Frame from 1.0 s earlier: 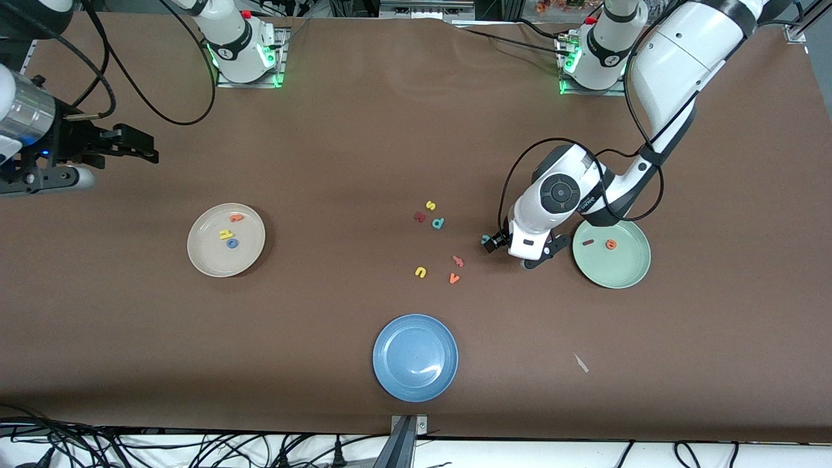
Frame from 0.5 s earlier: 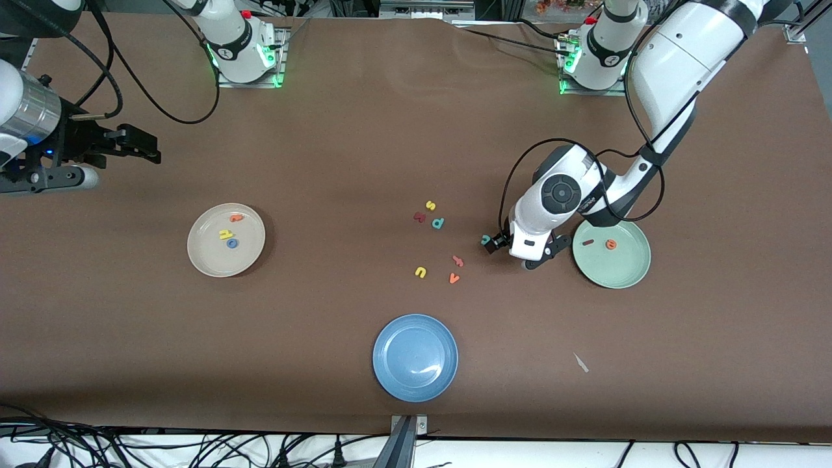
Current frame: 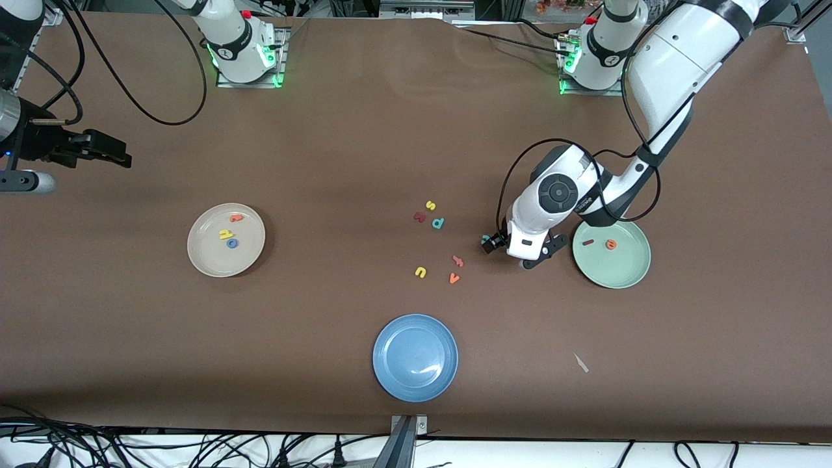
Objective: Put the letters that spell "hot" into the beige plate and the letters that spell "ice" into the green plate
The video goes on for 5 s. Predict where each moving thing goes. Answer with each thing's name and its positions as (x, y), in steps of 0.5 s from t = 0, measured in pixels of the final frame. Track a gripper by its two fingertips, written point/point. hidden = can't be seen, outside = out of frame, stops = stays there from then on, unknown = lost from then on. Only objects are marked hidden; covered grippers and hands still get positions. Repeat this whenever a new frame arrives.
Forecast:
teal letter e: (486, 239) hidden hidden hidden hidden hidden hidden hidden (627, 241) stops
robot's left gripper: (490, 247)/(515, 230) (478, 245)/(502, 227) (477, 245)/(494, 231) (484, 245)/(492, 239) (521, 237)/(531, 231) (596, 223)/(608, 219) (608, 219)/(620, 217) (605, 227)/(635, 221) (634, 239)/(672, 230) (662, 241)/(703, 231) (693, 219)/(742, 223)
robot's right gripper: (78, 163)/(128, 163) (58, 164)/(110, 165) (53, 163)/(105, 165) (80, 164)/(133, 162) stops

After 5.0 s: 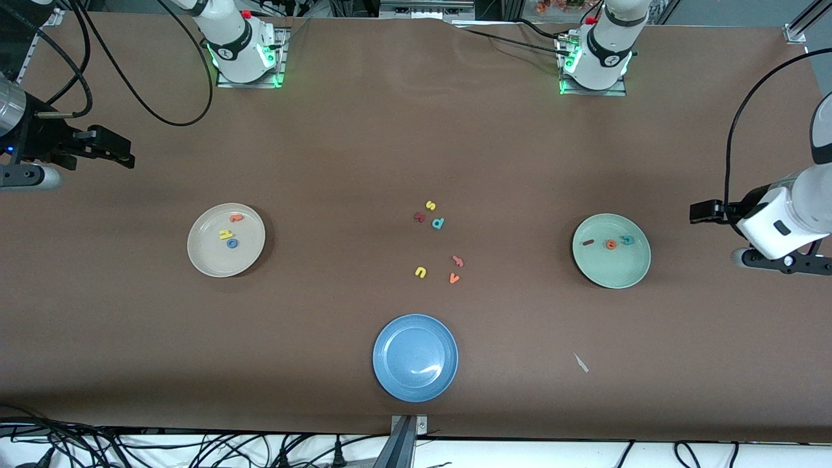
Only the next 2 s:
robot's left gripper: (694, 218)/(744, 223) (708, 219)/(760, 226) (698, 210)/(748, 214) (674, 215)/(722, 220) (679, 215)/(727, 219)

